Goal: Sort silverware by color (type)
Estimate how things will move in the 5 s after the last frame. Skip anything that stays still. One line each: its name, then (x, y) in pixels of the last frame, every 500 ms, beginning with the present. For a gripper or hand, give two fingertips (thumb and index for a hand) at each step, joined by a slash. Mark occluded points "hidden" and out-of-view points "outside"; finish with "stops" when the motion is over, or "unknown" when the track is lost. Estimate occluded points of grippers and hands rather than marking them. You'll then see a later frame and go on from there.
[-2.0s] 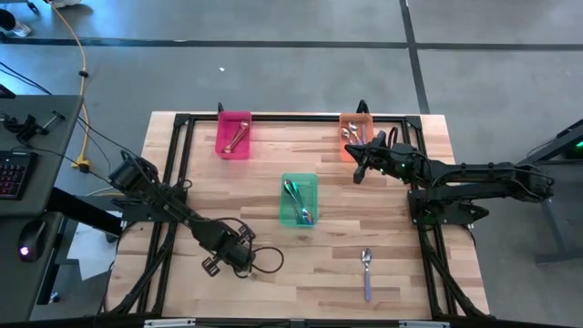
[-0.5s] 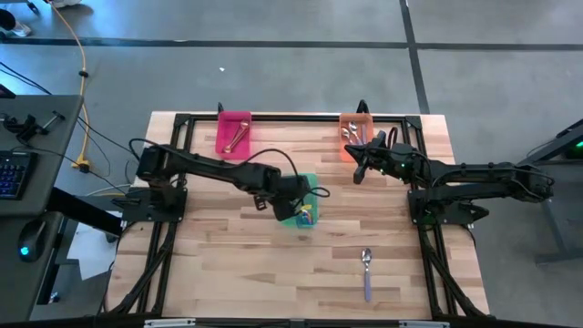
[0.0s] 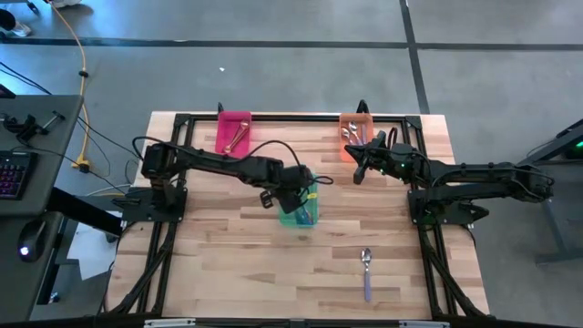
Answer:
lavender-handled spoon: (367, 274) (367, 274) (367, 274) (367, 274) (367, 274) (367, 274) (367, 274) (367, 274) (367, 274) (368, 264) (364, 215)
robot's left gripper: (297, 193)/(297, 193) (299, 195)/(299, 195) (299, 193)/(298, 194) (299, 195)/(299, 195) (278, 196)/(278, 196) (271, 197)/(271, 197) (271, 199)/(271, 199) stops
robot's right gripper: (345, 147)/(345, 147) (345, 147)/(345, 147) (345, 147)/(345, 147) (345, 147)/(345, 147) (344, 149)/(344, 149) (346, 175)/(346, 175) (352, 209)/(352, 209) (360, 245)/(363, 241) (367, 271)/(374, 265) (366, 268)/(370, 265) (359, 249)/(359, 249)

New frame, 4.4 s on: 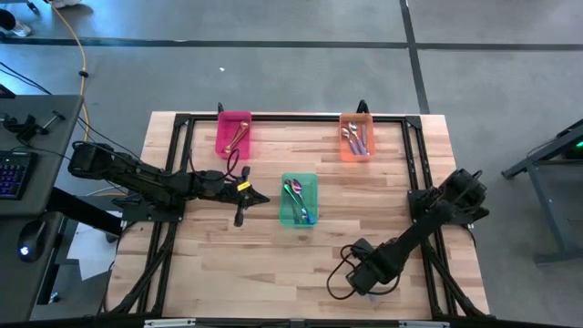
lavender-handled spoon: (369, 274) (365, 225) (362, 176) (360, 142) stops
robot's left gripper: (270, 201)/(270, 201) (270, 202)/(270, 202) (269, 202)/(269, 202) (269, 200)/(269, 200) (270, 199)/(270, 199) (271, 194)/(271, 194) (265, 188)/(265, 188) (254, 183)/(254, 183) (246, 180)/(246, 180) (240, 176)/(240, 176) (229, 171)/(229, 171)
robot's right gripper: (365, 270)/(370, 267) (362, 255)/(362, 254) (346, 193)/(346, 193) (354, 128)/(354, 128) (352, 133)/(353, 133) (341, 129)/(342, 128) (333, 155)/(333, 155) (349, 169)/(349, 169) (358, 168)/(358, 168) (367, 166)/(367, 166) (369, 166)/(369, 166)

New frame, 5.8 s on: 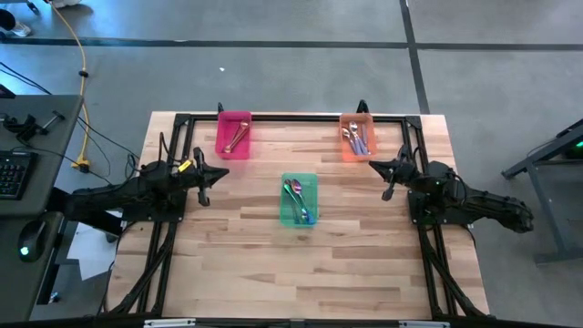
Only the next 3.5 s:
human hand: outside outside outside outside outside (40, 272)/(29, 244) (46, 251)/(35, 229) (43, 251)/(35, 229)

